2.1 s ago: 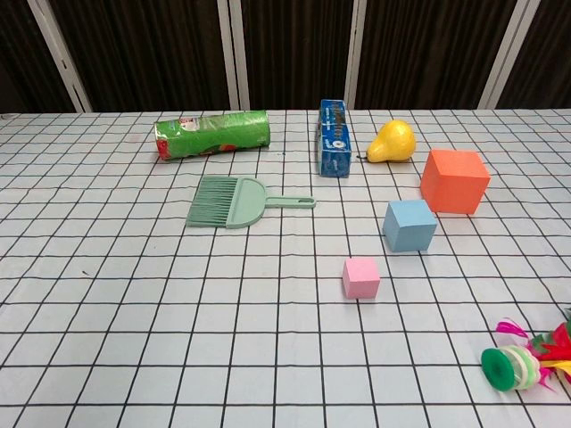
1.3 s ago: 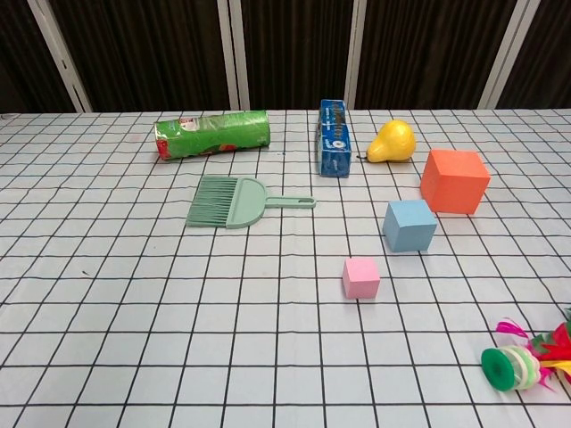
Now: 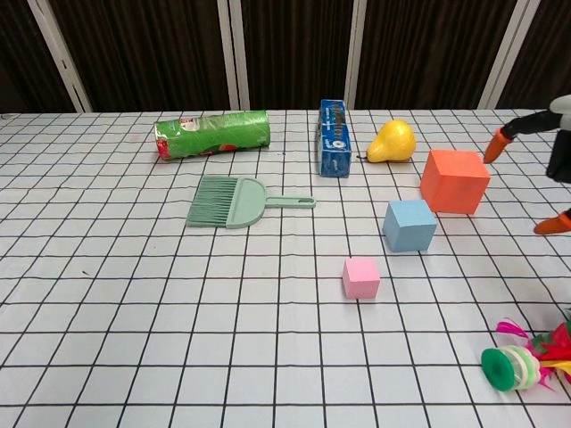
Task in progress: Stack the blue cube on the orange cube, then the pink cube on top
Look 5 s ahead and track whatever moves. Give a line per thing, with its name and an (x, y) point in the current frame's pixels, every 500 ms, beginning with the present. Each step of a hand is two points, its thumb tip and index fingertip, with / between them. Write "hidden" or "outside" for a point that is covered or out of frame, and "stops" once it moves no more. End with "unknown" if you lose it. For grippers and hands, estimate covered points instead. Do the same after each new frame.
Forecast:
blue cube: (410, 226) (410, 226) (410, 226) (410, 226) (410, 226) (410, 225) (413, 217) (426, 189) (453, 150) (469, 137) (466, 137)
robot hand: (536, 230)/(486, 161) (449, 227)/(415, 170) (410, 224)/(387, 175) (409, 235)/(388, 190) (406, 238)/(388, 198) (409, 235)/(395, 203) (414, 223)/(402, 194) (426, 195)/(415, 166) (452, 154)/(442, 127) (467, 140)/(458, 114) (463, 140)/(454, 115)

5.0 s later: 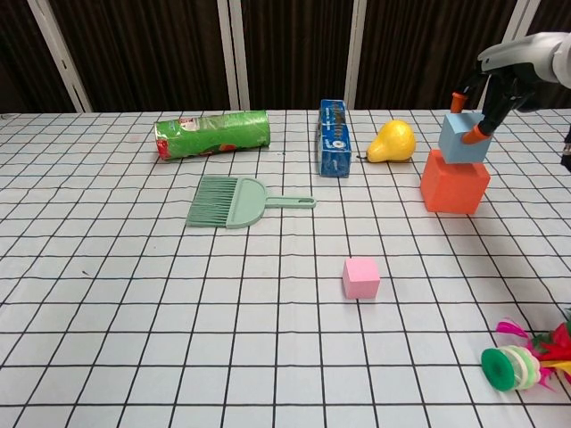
robot hand: (463, 140)/(454, 115) (459, 147)/(451, 123) (466, 148)/(458, 125) (461, 146)/(453, 122) (464, 147)/(456, 124) (461, 149)/(454, 126) (466, 152)/(447, 111) (490, 157)/(459, 106) (546, 179)/(509, 122) (545, 230)/(497, 165) (509, 263)/(460, 200)

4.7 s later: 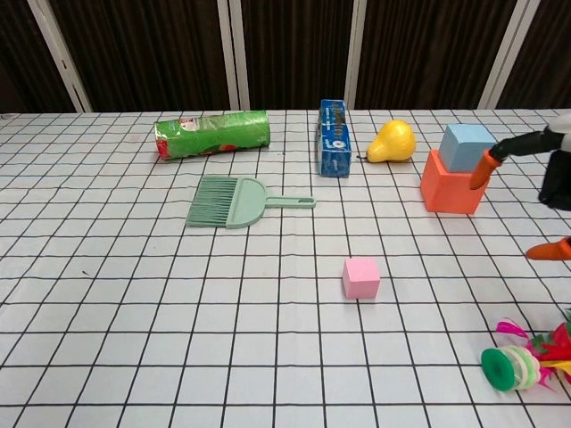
pink cube: (361, 278) (361, 278) (361, 278) (361, 278) (361, 278) (361, 278) (361, 278) (361, 278) (361, 278) (360, 281) (378, 247)
robot hand: (527, 255)/(472, 187) (496, 268)/(452, 209) (446, 275)/(413, 223) (401, 281)/(379, 235) (386, 286)/(367, 241) (373, 290)/(355, 246) (367, 292)/(349, 251) (365, 293)/(349, 255) (361, 292)/(350, 260) (357, 288)/(350, 264) (377, 254)/(368, 230)

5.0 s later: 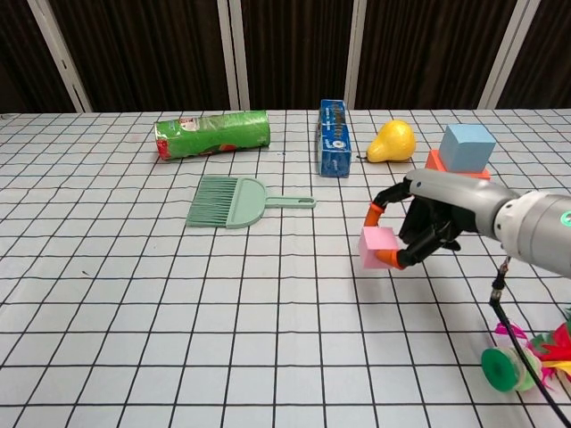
pink cube: (378, 247) (429, 176) (470, 116) (469, 103) (480, 105) (475, 118) stops
robot hand: (377, 254)/(368, 230) (429, 181)/(418, 159) (470, 120)/(458, 99) (467, 106)/(459, 90) (478, 107)/(469, 91) (473, 119)/(464, 103) (474, 120)/(465, 105) (475, 122)/(466, 106) (479, 125)/(463, 96) (523, 133)/(496, 86) (569, 141)/(543, 95)

